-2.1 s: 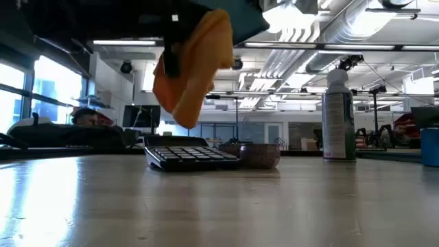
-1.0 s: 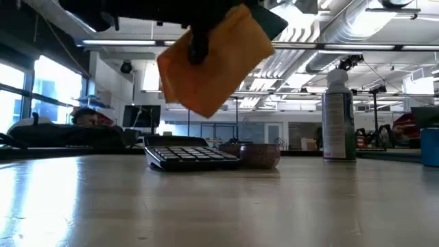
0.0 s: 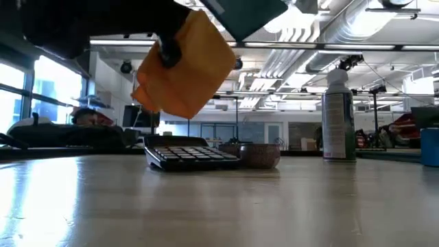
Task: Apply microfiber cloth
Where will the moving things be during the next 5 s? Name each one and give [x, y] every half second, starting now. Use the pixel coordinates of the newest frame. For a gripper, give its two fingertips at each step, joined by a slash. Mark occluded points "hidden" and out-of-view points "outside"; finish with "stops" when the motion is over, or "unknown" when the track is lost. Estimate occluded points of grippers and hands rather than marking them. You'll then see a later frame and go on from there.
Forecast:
orange microfiber cloth: [184, 66] [203, 56] [217, 58] [209, 57] [198, 64] [210, 63] [221, 37] [229, 35] [224, 66] [189, 74] [147, 61]
dark teal e-reader tablet: [240, 5] [236, 4] [230, 3] [230, 3] [235, 2] [242, 2] [248, 1] hidden hidden [233, 23] [235, 51]
left gripper: [200, 15]/[196, 17] [216, 7]/[211, 8] [230, 2]/[226, 4] [225, 2]/[221, 4] [209, 14]/[204, 16] [220, 12]/[216, 14] [230, 0]/[226, 1] outside [249, 10]/[244, 12] [204, 20]/[200, 22] [150, 8]/[146, 10]
right gripper: [239, 2]/[237, 0] outside outside outside outside outside outside outside outside [221, 22]/[222, 17] [218, 49]/[220, 44]

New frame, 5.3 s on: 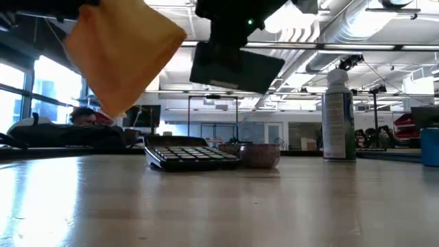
orange microfiber cloth: [122, 54] [103, 100] [70, 115] [61, 133] [54, 149] [54, 154] stops
dark teal e-reader tablet: [237, 68] [221, 16] [195, 32] [171, 23] [149, 15] [141, 9] [141, 5] [137, 2] [131, 2] [130, 24] [130, 53]
left gripper: [118, 1]/[114, 3] [110, 49]/[104, 51] [84, 63]/[77, 64] [89, 58]/[61, 57] [101, 47]/[55, 45] [123, 32]/[89, 19] [131, 25]/[113, 4] [133, 18]/[122, 2] [131, 12]/[126, 4] [123, 30]/[120, 24] [115, 54]/[111, 49]
right gripper: [217, 66]/[219, 60] [206, 17]/[209, 11] [158, 34]/[160, 26] [134, 20]/[137, 13] [112, 11]/[115, 3] [108, 14]/[111, 5] [114, 13]/[116, 2] outside outside outside [3, 158]/[38, 152]

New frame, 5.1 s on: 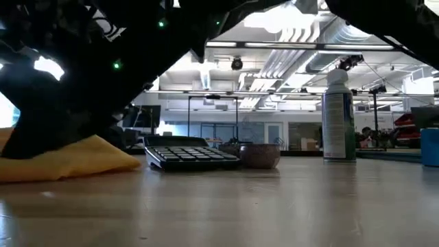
orange microfiber cloth: [55, 156] [58, 161] [74, 110] [95, 77] [115, 44] [136, 11] [131, 12] [125, 13] [119, 10] [114, 5] [118, 12]
dark teal e-reader tablet: [130, 58] [127, 62] [141, 49] [138, 35] [136, 21] [134, 7] hidden hidden hidden hidden hidden
left gripper: [113, 58]/[110, 54] [110, 62]/[106, 57] [127, 48]/[125, 43] [125, 36]/[123, 31] [122, 24]/[120, 19] [120, 12]/[118, 7] outside outside outside outside outside
right gripper: [3, 158]/[38, 152] [19, 164]/[27, 162] [89, 63]/[96, 62] outside outside outside outside outside outside outside outside

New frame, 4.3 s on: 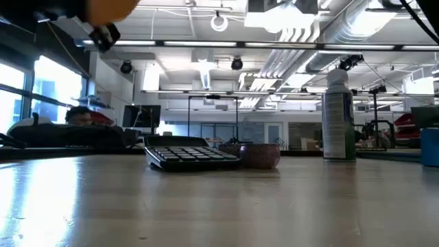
orange microfiber cloth: [114, 4] [114, 7] [123, 21] [147, 29] [140, 29] [145, 17] hidden hidden [243, 28] [277, 68] [287, 83]

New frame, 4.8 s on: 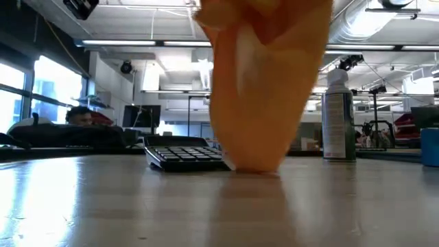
orange microfiber cloth: [264, 72] [321, 100] [378, 129] [412, 145] stops
dark teal e-reader tablet: hidden hidden hidden hidden [123, 15] [110, 79] [84, 117] [68, 141] [55, 162] stops
left gripper: outside outside outside outside [111, 36]/[106, 34] [72, 102]/[67, 97] [49, 140]/[46, 143] [30, 139]/[24, 146] [12, 128]/[3, 137] [119, 118]/[69, 117] [99, 150]/[86, 150]
right gripper: outside outside outside [432, 121]/[438, 119] [396, 114]/[401, 110] [327, 106]/[331, 103] [248, 26]/[252, 22] [221, 43]/[222, 38] [207, 84]/[204, 78] [201, 68]/[197, 62] [204, 75]/[200, 67]

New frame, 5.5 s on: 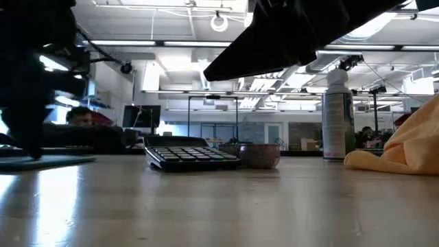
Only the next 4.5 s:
dark teal e-reader tablet: [31, 163] [24, 163] [19, 162] stops
left gripper: [38, 158]/[33, 158] [93, 106]/[89, 108] [136, 66]/[133, 68] [144, 64]/[141, 67] [161, 63]/[158, 66] [155, 70]/[152, 73] [135, 66]/[133, 69] [111, 60]/[109, 64] [109, 42]/[107, 46] [110, 45]/[108, 48]
right gripper: [208, 80]/[204, 74] outside outside [310, 10]/[312, 5] [350, 20]/[351, 16] [353, 45]/[355, 40] [352, 50]/[353, 45] [350, 54]/[352, 49] stops

